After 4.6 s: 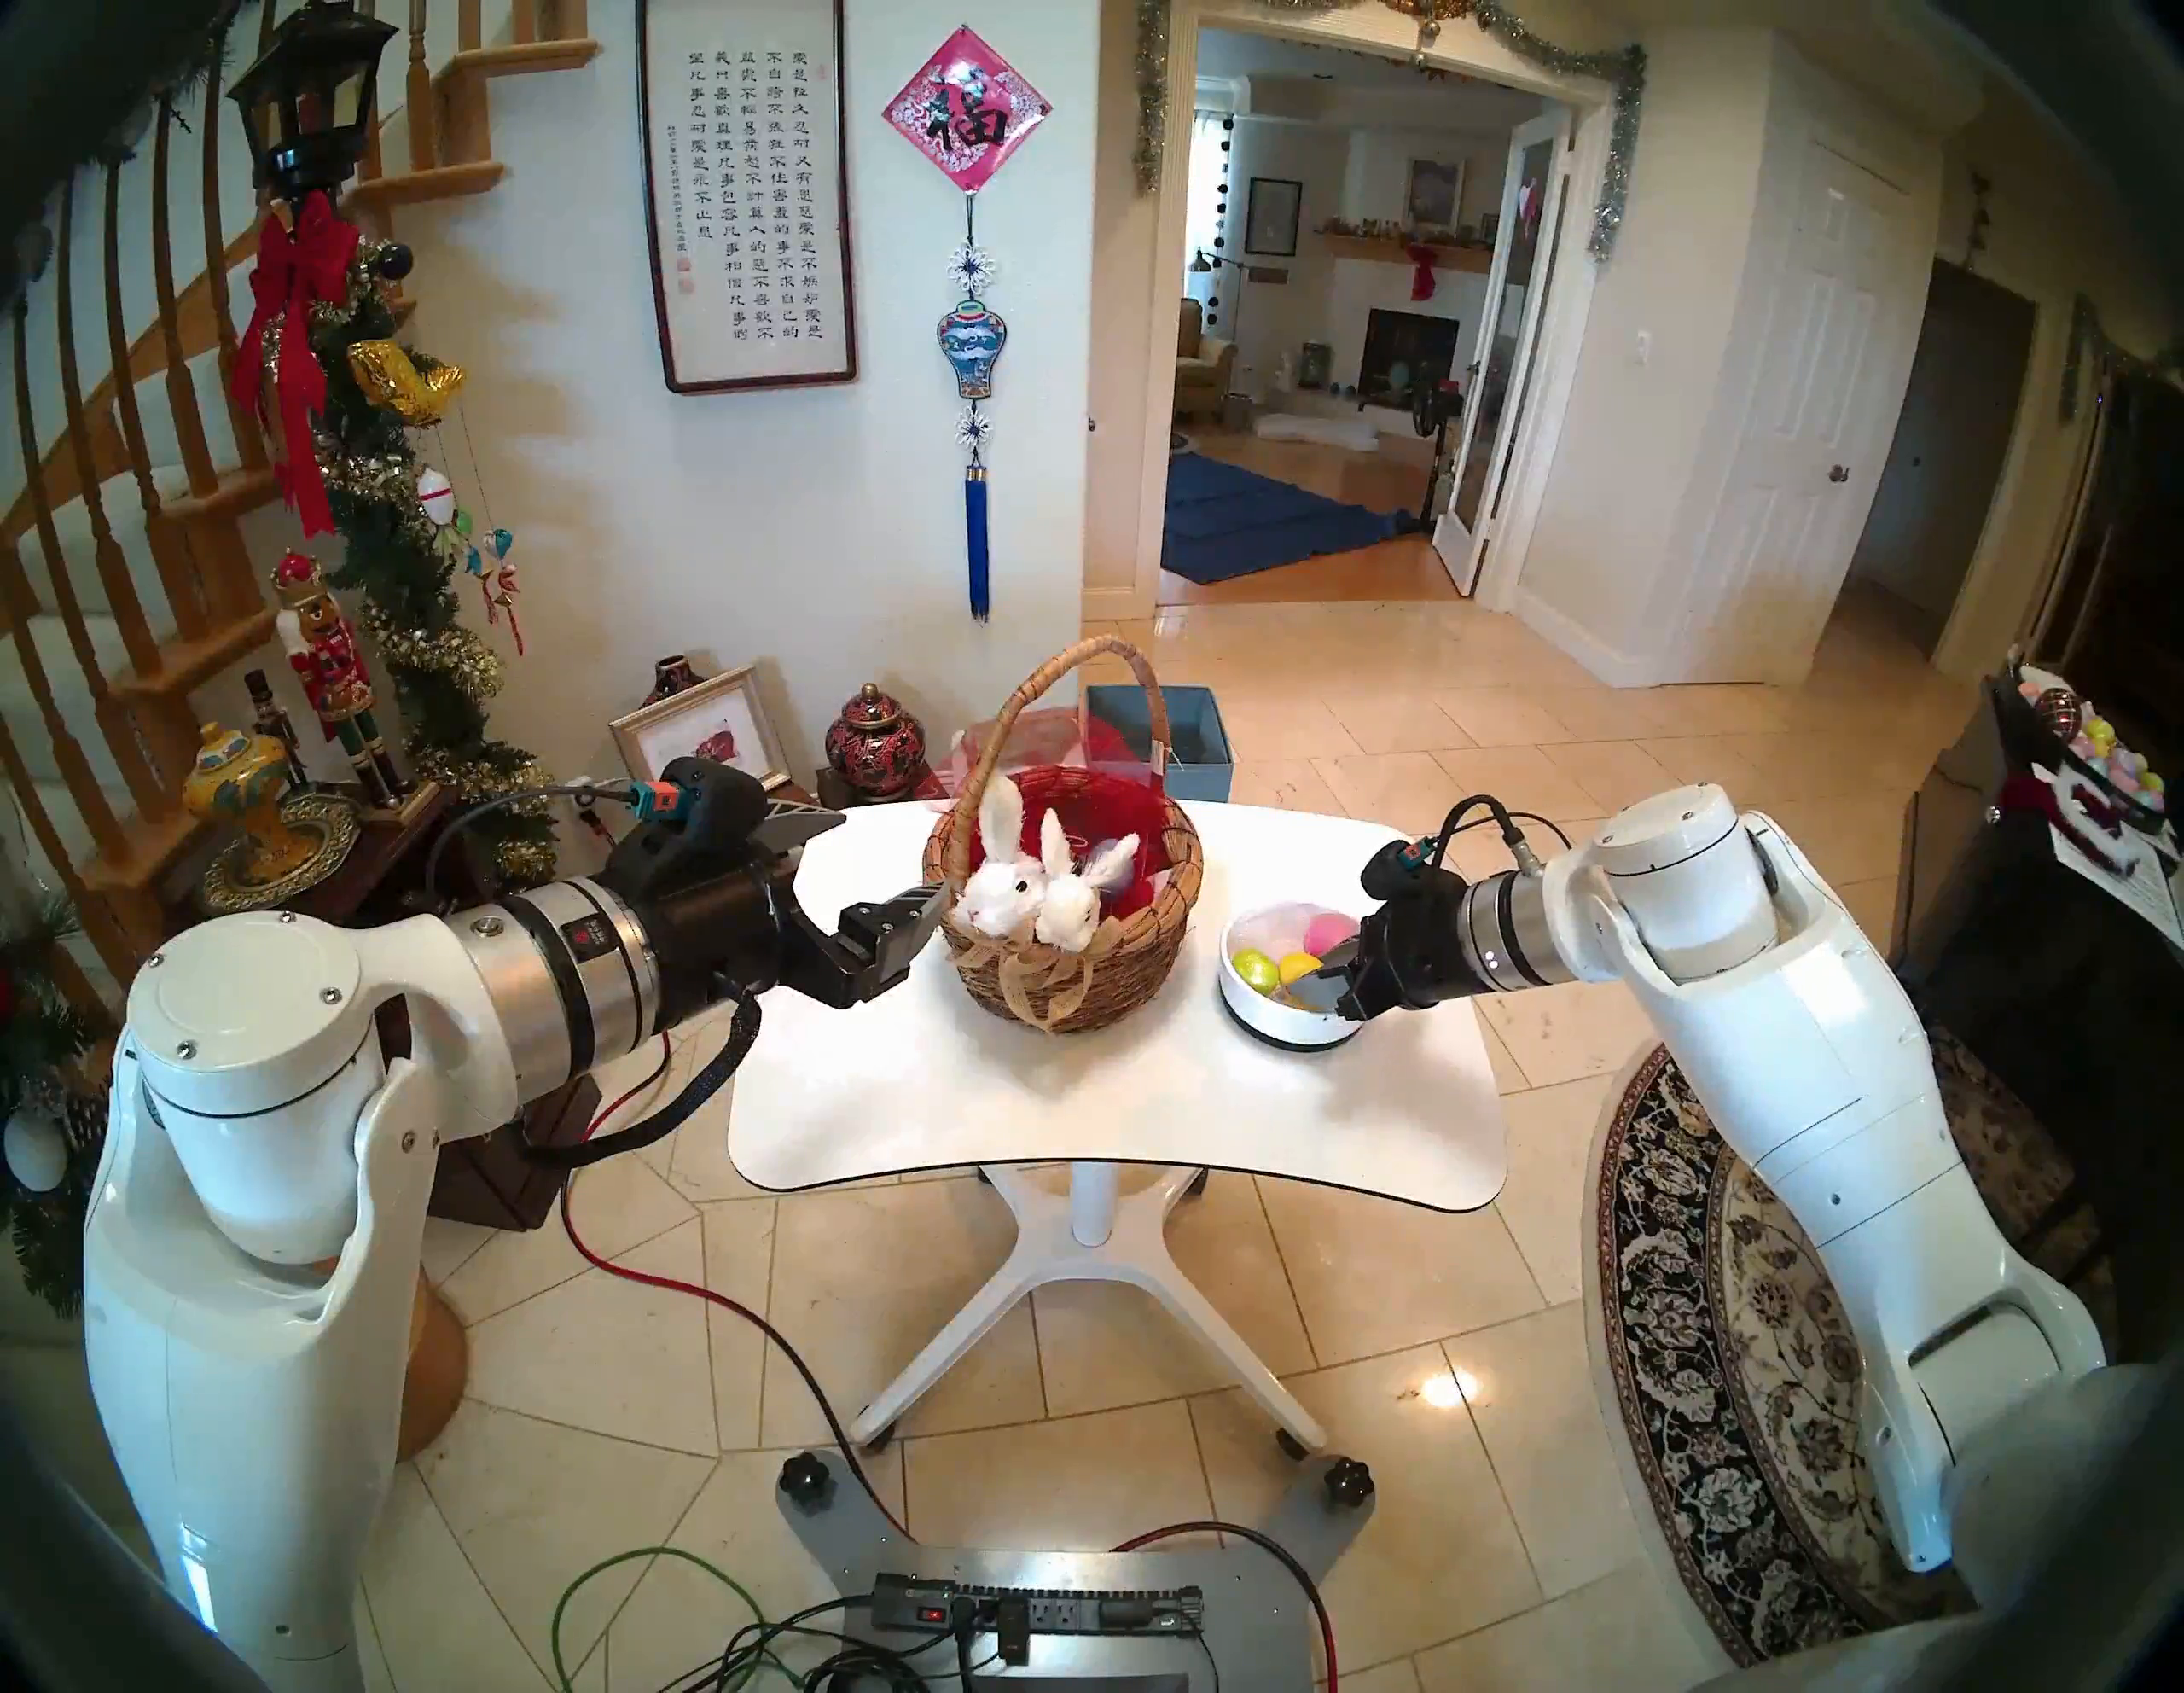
yellow egg: (1304, 976) (1306, 950) (1302, 914) (1287, 860) (1225, 833) (1184, 795) (1131, 773) (1089, 779) (1054, 804) (1058, 823) (1061, 826)
robot's right gripper: (1356, 953)/(1323, 985) (1351, 945)/(1332, 964) (1353, 898)/(1334, 917) (1334, 840)/(1315, 861) (1274, 809)/(1257, 832) (1231, 772)/(1215, 796) (1180, 751)/(1165, 775) (1124, 727)/(1108, 753) (1115, 707)/(1083, 757) (1130, 703)/(1097, 756) (1186, 726)/(1152, 779)

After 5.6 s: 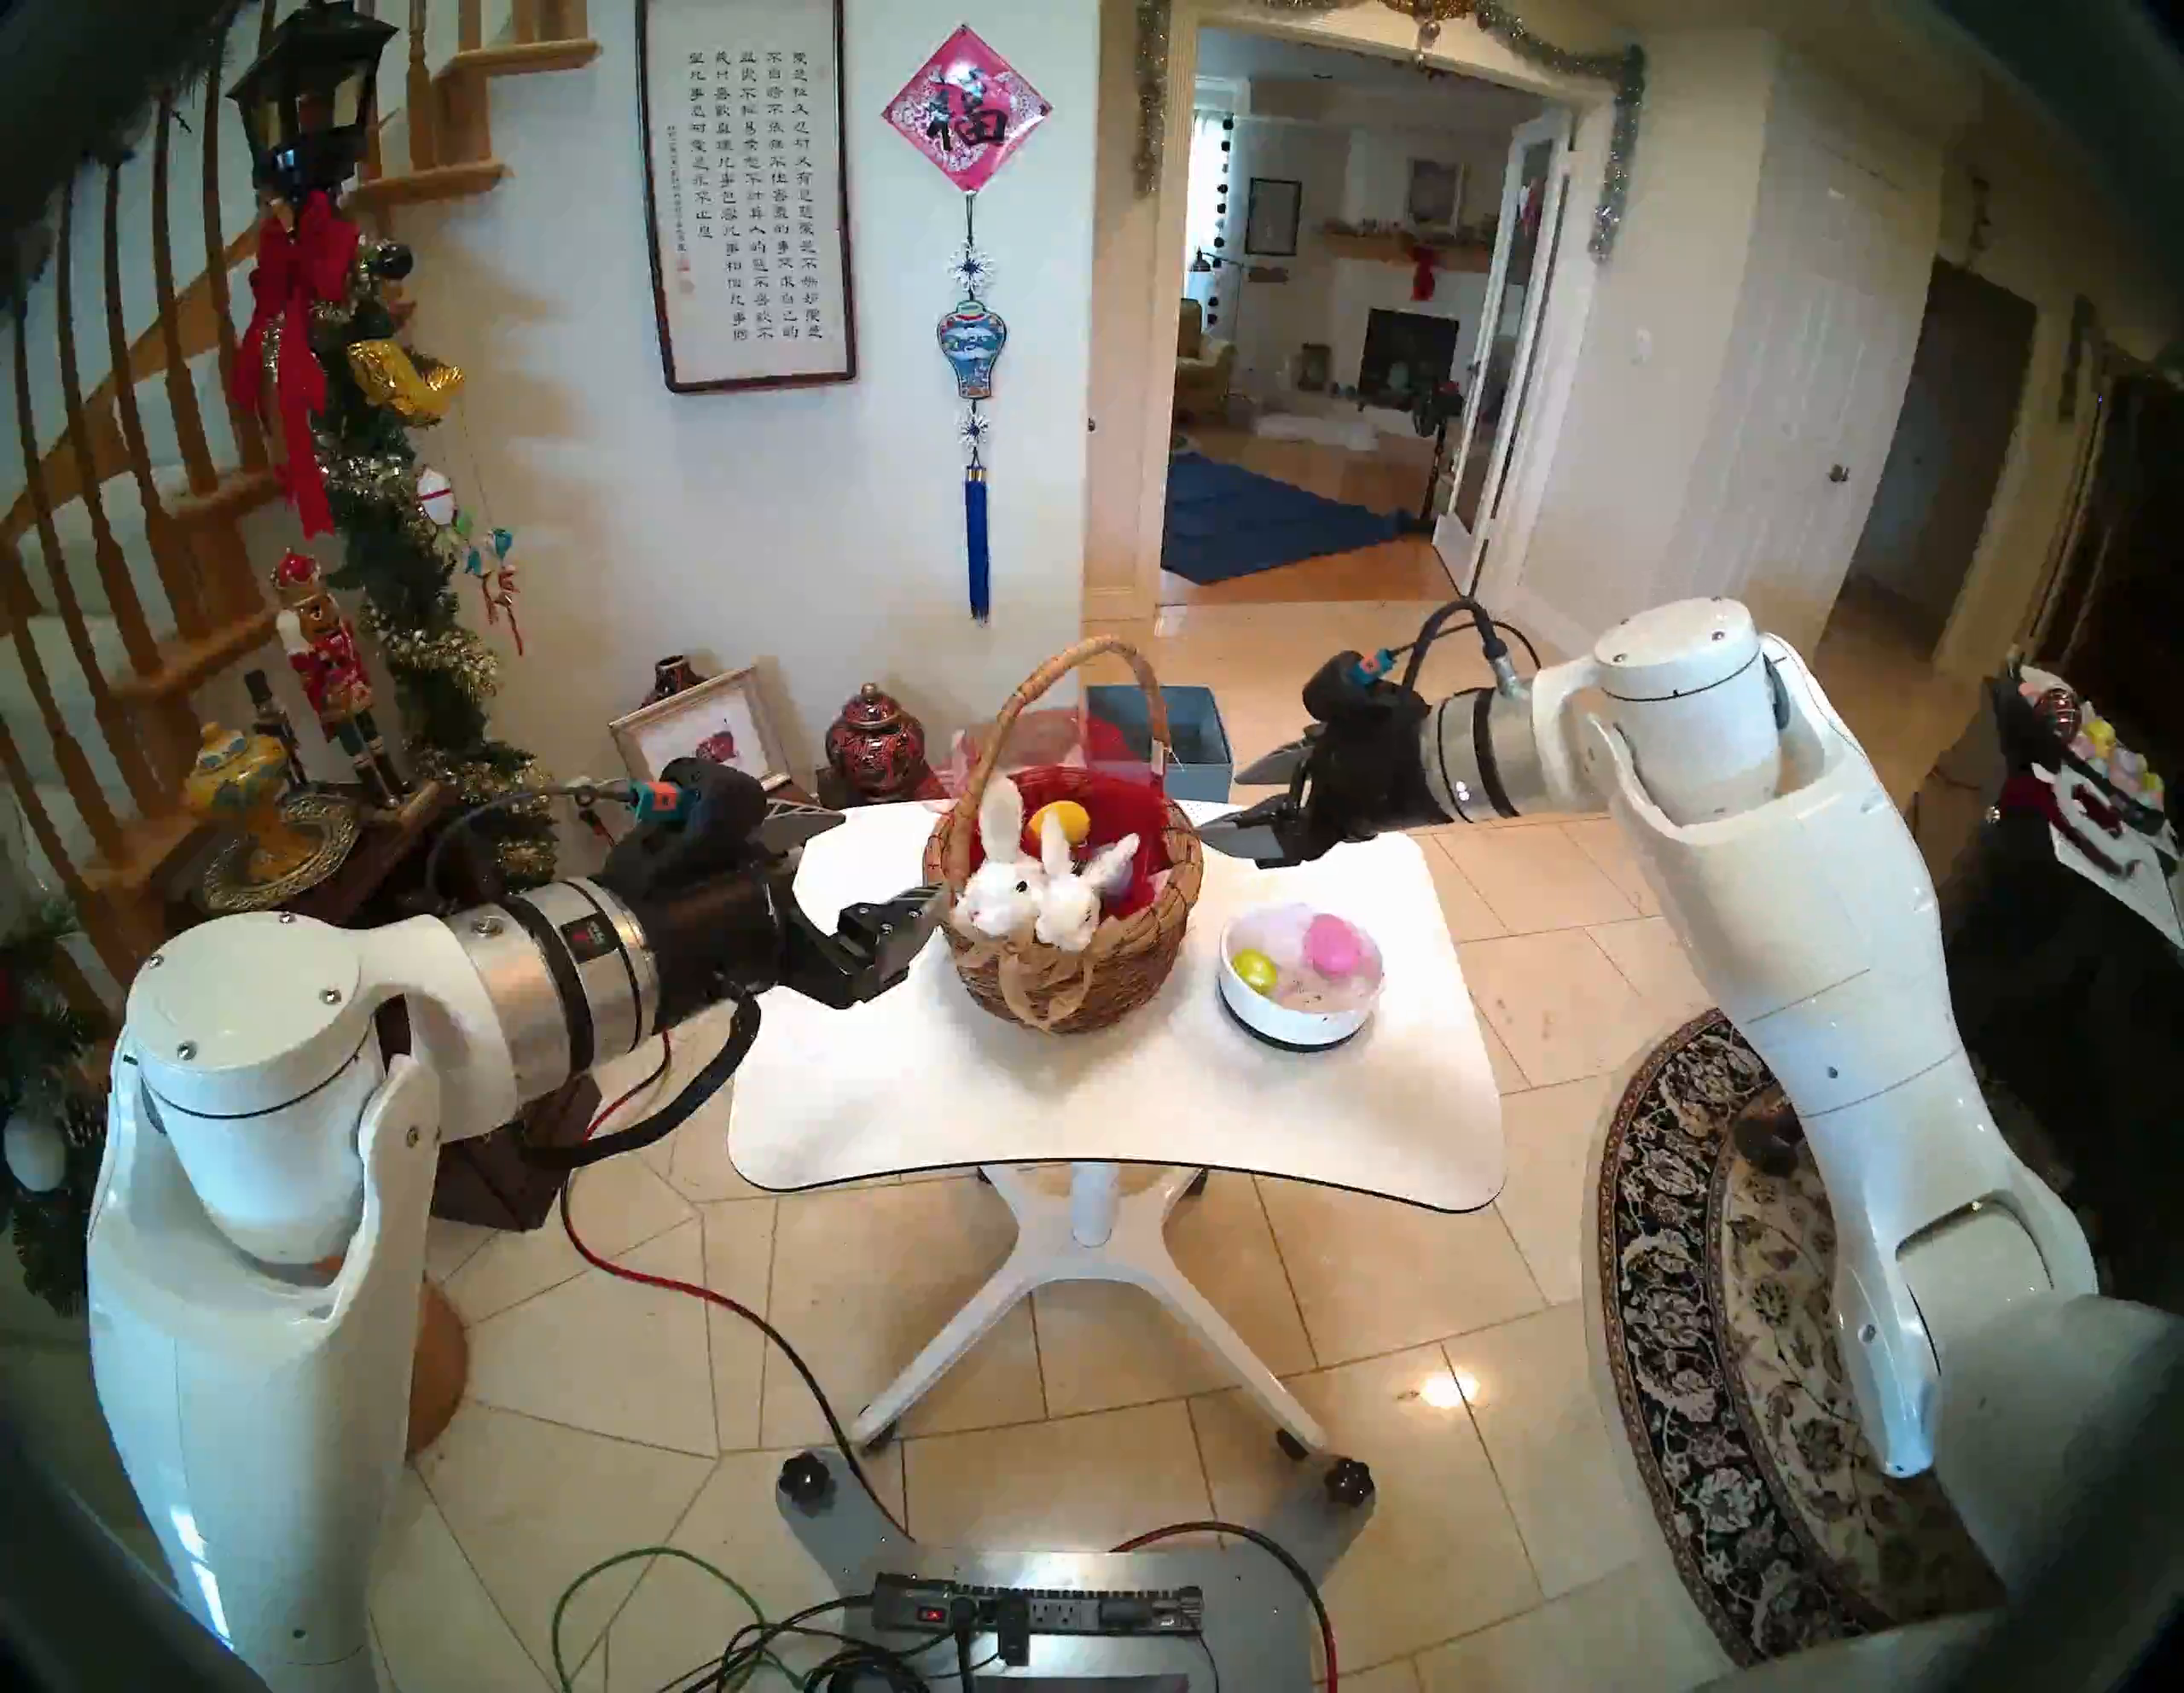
robot's right gripper: (1282, 773)/(1246, 822) (1334, 829)/(1295, 874) (1363, 870)/(1322, 912) (1382, 904)/(1346, 940) (1399, 915)/(1363, 950) (1406, 919)/(1357, 967) (1403, 925)/(1354, 975) (1393, 917)/(1345, 970) (1395, 913)/(1346, 965) (1381, 928)/(1350, 959) (1378, 927)/(1348, 959)

